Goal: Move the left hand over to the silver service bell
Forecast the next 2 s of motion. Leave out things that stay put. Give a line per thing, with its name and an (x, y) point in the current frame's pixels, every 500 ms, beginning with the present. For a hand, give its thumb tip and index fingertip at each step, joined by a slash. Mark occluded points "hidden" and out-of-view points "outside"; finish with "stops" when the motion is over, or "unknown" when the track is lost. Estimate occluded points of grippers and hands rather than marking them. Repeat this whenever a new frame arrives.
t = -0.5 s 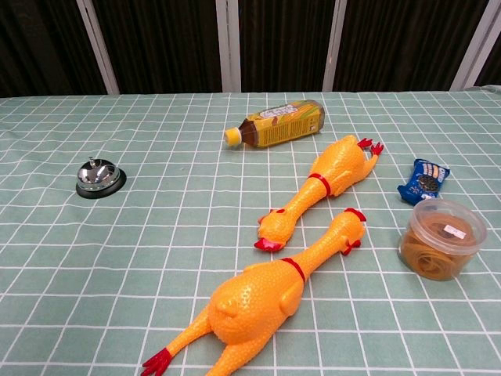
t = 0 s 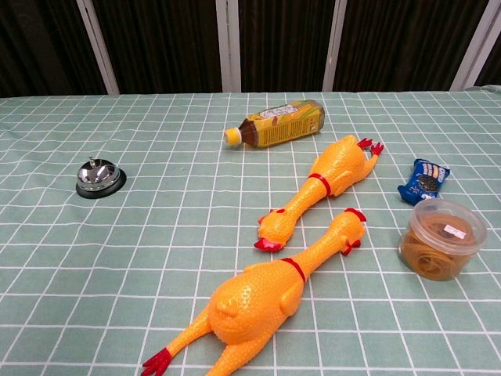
left robot hand: outside outside outside (47, 161)/(90, 135) (67, 184)/(104, 156)

